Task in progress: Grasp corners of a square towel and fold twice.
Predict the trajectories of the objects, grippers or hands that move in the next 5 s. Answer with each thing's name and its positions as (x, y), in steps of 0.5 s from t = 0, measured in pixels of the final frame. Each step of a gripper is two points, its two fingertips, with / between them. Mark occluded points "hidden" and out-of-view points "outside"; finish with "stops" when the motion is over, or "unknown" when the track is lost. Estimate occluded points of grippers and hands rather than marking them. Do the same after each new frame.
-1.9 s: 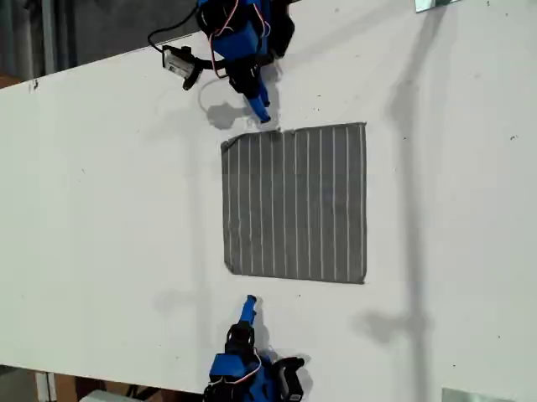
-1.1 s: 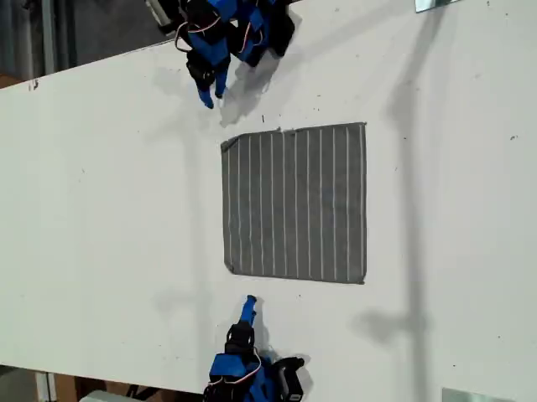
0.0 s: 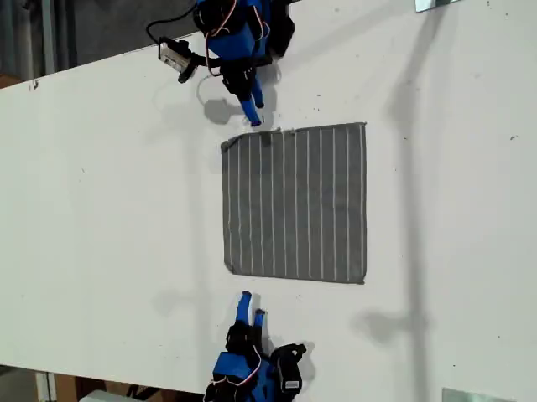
grey striped towel: (296, 203) (296, 203) (296, 203) (296, 203) (296, 204) (294, 204) (293, 205) (293, 205) (293, 205) (293, 207) (287, 212)
robot's left gripper: (260, 308)/(253, 295) (260, 311)/(256, 301) (271, 322)/(271, 307) (298, 316)/(300, 299) (308, 310)/(311, 291) (313, 307)/(317, 288) (332, 298)/(338, 278) (349, 285)/(357, 265) (353, 280)/(362, 261) (365, 270)/(365, 270) (345, 286)/(346, 286)
robot's right gripper: (258, 109)/(262, 95) (262, 133)/(258, 114) (305, 124)/(298, 105) (353, 122)/(342, 104) (356, 132)/(344, 116) (343, 137)/(334, 124) (342, 140)/(341, 140) (347, 145)/(347, 145) (349, 149)/(349, 149) (351, 148)/(350, 148) (338, 140)/(338, 140)

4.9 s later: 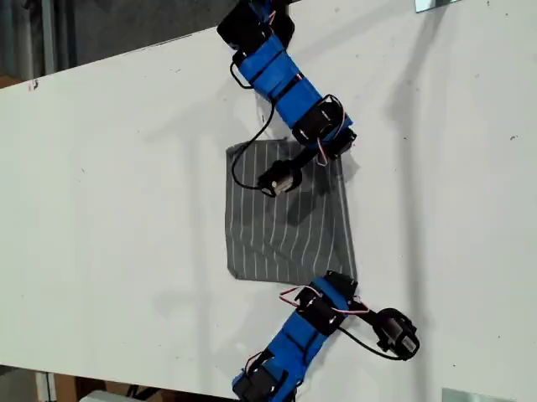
grey striped towel: (289, 212) (274, 213) (261, 211) (259, 213) (256, 215) stops
robot's left gripper: (349, 287)/(349, 286) (296, 268)/(296, 268) (259, 269)/(259, 268) (245, 271)/(245, 271) (229, 273)/(229, 273) (244, 284)/(245, 284) (249, 283)/(251, 278) (244, 281)/(251, 261) (234, 292)/(240, 272) (225, 289)/(231, 271) (233, 287)/(238, 269)
robot's right gripper: (342, 141)/(342, 141) (297, 150)/(297, 150) (258, 154)/(258, 154) (243, 144)/(243, 143) (232, 138)/(232, 138) (251, 134)/(251, 134) (260, 134)/(258, 127) (259, 135)/(254, 118) (253, 135)/(248, 118) (257, 137)/(251, 120) (262, 139)/(256, 122)

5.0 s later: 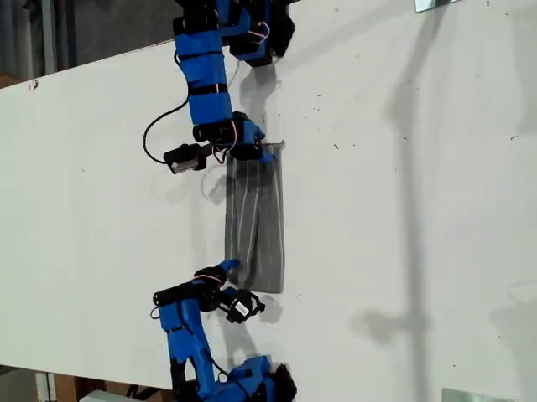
grey striped towel: (254, 218) (254, 218) (254, 218) (254, 218) (254, 218) (254, 218) (253, 214) (251, 192) (248, 171) (242, 176) (235, 203)
robot's left gripper: (233, 287)/(238, 269) (258, 289)/(265, 270) (260, 285)/(267, 266) (244, 309)/(247, 290) (246, 309)/(249, 290) (246, 308)/(249, 290) (247, 308)/(251, 290) (257, 303)/(260, 285) (270, 289)/(274, 270) (268, 286)/(272, 268) (266, 286)/(270, 268)
robot's right gripper: (262, 139)/(256, 122) (262, 139)/(257, 123) (259, 137)/(253, 121) (251, 138)/(247, 121) (249, 142)/(242, 118) (245, 146)/(238, 123) (247, 148)/(244, 134) (254, 128)/(253, 127) (241, 108)/(241, 107) (228, 133)/(228, 132) (216, 186)/(216, 185)

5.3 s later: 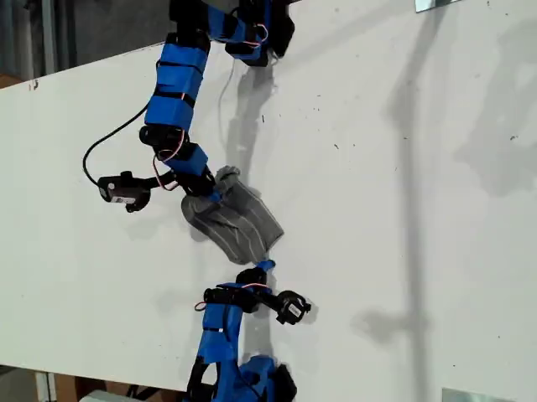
grey striped towel: (232, 215) (236, 209) (231, 170) (226, 144) (227, 138) (229, 137) (228, 152) (227, 166) stops
robot's left gripper: (266, 286)/(270, 267) (266, 285)/(271, 267) (266, 284)/(270, 266) (266, 283)/(270, 264) (262, 299)/(264, 280) (262, 316)/(257, 302) (261, 311)/(256, 299) stops
robot's right gripper: (212, 200)/(212, 200) (218, 189)/(218, 188) (206, 129)/(206, 128) (210, 89)/(211, 88) (213, 92)/(214, 91) (216, 92)/(216, 91) (216, 123)/(216, 122) (207, 171)/(206, 170) (205, 177)/(201, 159) (192, 143)/(192, 119) (228, 108)/(234, 95)

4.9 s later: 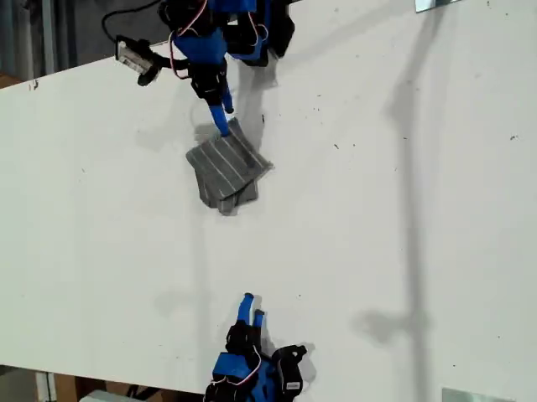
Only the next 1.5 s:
robot's left gripper: (260, 310)/(255, 299) (260, 310)/(255, 299) (271, 311)/(271, 301) (272, 310)/(278, 304)
robot's right gripper: (225, 116)/(229, 98) (240, 107)/(245, 96) (244, 105)/(246, 102) (244, 105)/(246, 102)

